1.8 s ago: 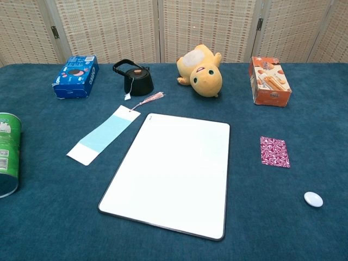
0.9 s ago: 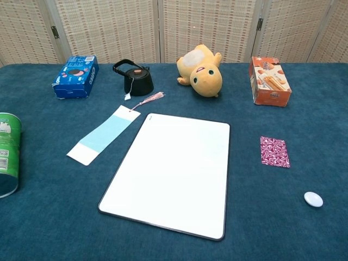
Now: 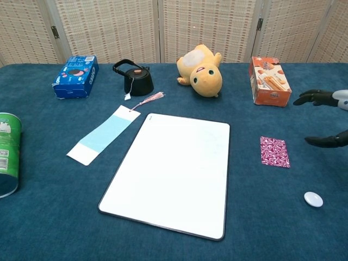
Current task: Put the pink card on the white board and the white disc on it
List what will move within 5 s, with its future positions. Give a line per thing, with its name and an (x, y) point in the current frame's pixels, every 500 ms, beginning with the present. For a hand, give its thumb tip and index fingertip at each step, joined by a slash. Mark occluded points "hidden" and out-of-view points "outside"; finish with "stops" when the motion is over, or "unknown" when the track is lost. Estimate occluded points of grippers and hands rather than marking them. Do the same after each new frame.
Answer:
pink patterned card: (275, 152) (275, 152) (275, 152) (275, 152) (275, 152) (275, 152) (275, 152) (274, 152) (275, 152) (268, 142) (217, 132)
right robot hand: (307, 139)/(295, 103) (278, 157)/(265, 121) (297, 160)/(272, 118) (292, 166)/(273, 126) (282, 165)/(266, 133) (281, 166)/(265, 134) (279, 167)/(263, 135) (278, 168)/(263, 136) (278, 168)/(265, 136) (273, 157)/(257, 127) (224, 145)/(208, 118)

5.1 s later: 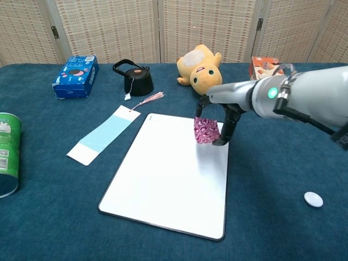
pink patterned card: (207, 130) (192, 146) stops
white disc: (313, 200) (313, 200) (313, 200) (313, 200) (313, 200) (313, 200) (313, 200) (314, 197) (252, 163) (207, 144) (195, 147)
right robot hand: (214, 143)/(198, 116) (212, 142)/(190, 104) (259, 144)/(227, 112) (322, 173)/(288, 150) (338, 201)/(303, 178) (327, 206)/(299, 184) (324, 208)/(303, 192) (322, 206)/(304, 190) (259, 170)/(244, 157) (214, 147)/(200, 136) (203, 143)/(182, 125)

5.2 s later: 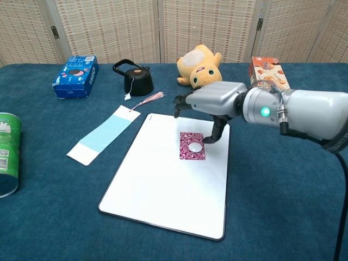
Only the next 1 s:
right robot hand: (204, 140)/(176, 116) (287, 95)/(254, 53) outside

